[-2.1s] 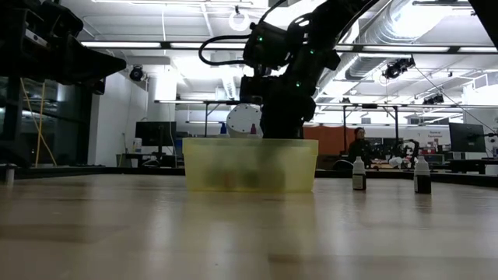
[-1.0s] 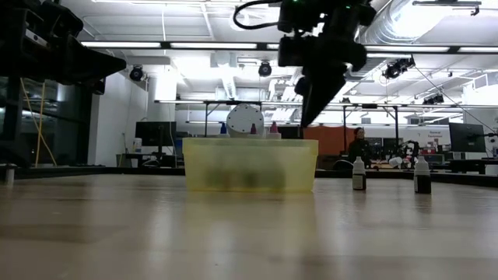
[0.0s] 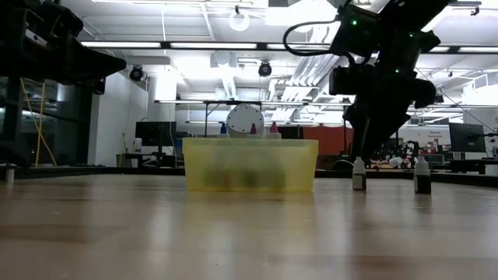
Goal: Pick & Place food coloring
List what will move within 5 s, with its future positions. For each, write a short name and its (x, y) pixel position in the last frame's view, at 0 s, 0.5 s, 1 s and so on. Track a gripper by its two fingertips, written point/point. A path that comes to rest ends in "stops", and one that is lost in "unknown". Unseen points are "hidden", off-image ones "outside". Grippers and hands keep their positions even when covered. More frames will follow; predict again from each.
small white-capped food coloring bottle: (359, 174) (359, 174) (359, 174) (359, 174) (359, 173) (353, 157) (324, 122) (306, 114) hidden hidden hidden
robot's right gripper: (362, 159)/(352, 160) (370, 165)/(358, 166) (366, 170)/(354, 170) (359, 175)/(351, 174) (358, 175)/(354, 175) (354, 160)/(351, 160) (321, 112)/(319, 113) (299, 129)/(298, 131) (285, 149)/(285, 150) (282, 151)/(282, 151) (280, 155)/(280, 155)

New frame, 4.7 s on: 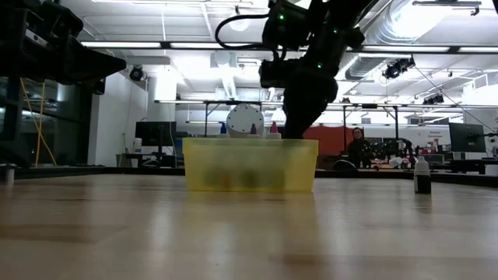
robot's right gripper: (281, 150)/(281, 151) (273, 157)/(274, 157) (272, 163)/(272, 164) (277, 166)/(277, 166) (277, 165)/(278, 166) (276, 140)/(276, 142) (308, 120)/(306, 123) (359, 114)/(350, 120) (425, 115)/(401, 124) (410, 128)/(406, 140) (421, 159)/(427, 168)

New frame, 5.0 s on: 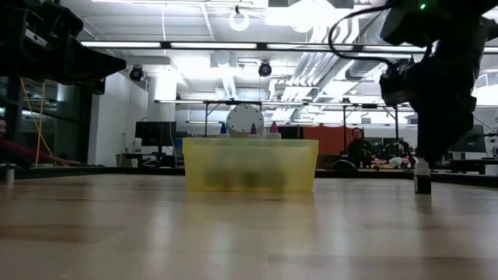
small white-capped food coloring bottle: (422, 176) (422, 176) (422, 176) (422, 176) (422, 176) (422, 176) (418, 163) (377, 128) (328, 89) (287, 81) (259, 118)
robot's right gripper: (421, 159)/(427, 168) (423, 165)/(429, 169) (411, 171)/(420, 172) (416, 171)/(423, 172) (419, 178)/(424, 178) (423, 178)/(425, 178) (421, 166)/(423, 166) (376, 108)/(377, 111) (330, 65)/(331, 68) (274, 71)/(276, 74) (256, 128)/(258, 130)

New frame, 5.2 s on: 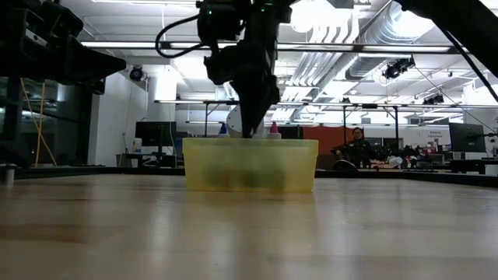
robot's right gripper: (247, 134)/(249, 136) (243, 136)/(243, 137) (237, 154)/(235, 153) (239, 164)/(235, 163) (240, 165)/(236, 163) (242, 165)/(238, 164) (245, 165)/(236, 162) (242, 159)/(234, 155) (236, 109)/(229, 111) (279, 65)/(270, 73) (375, 61)/(358, 72)

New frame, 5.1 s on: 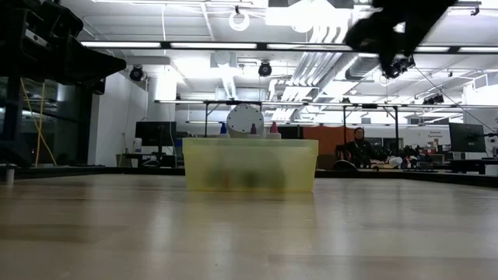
small white-capped food coloring bottle: hidden hidden hidden hidden hidden hidden hidden hidden (451, 61) (364, 37) (278, 81)
robot's right gripper: (403, 58)/(384, 70) outside outside outside outside outside outside outside (484, 70)/(469, 76) (373, 29)/(365, 34) (281, 72)/(278, 75)

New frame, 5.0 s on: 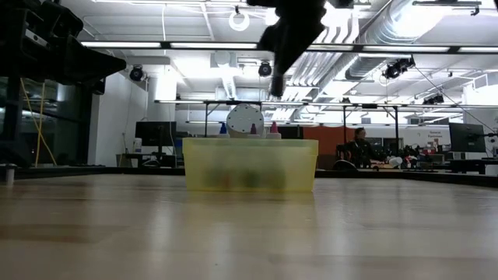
small white-capped food coloring bottle: (278, 81) (250, 113) (254, 141) hidden hidden hidden hidden hidden hidden hidden hidden
robot's right gripper: (281, 72)/(278, 75) (249, 109)/(249, 110) (253, 135)/(253, 136) (254, 149)/(256, 149) (258, 163)/(261, 163) (257, 163)/(260, 164) (254, 166)/(257, 167) (252, 166)/(259, 167) (252, 148)/(260, 151) (263, 90)/(268, 99) (288, 54)/(287, 60)

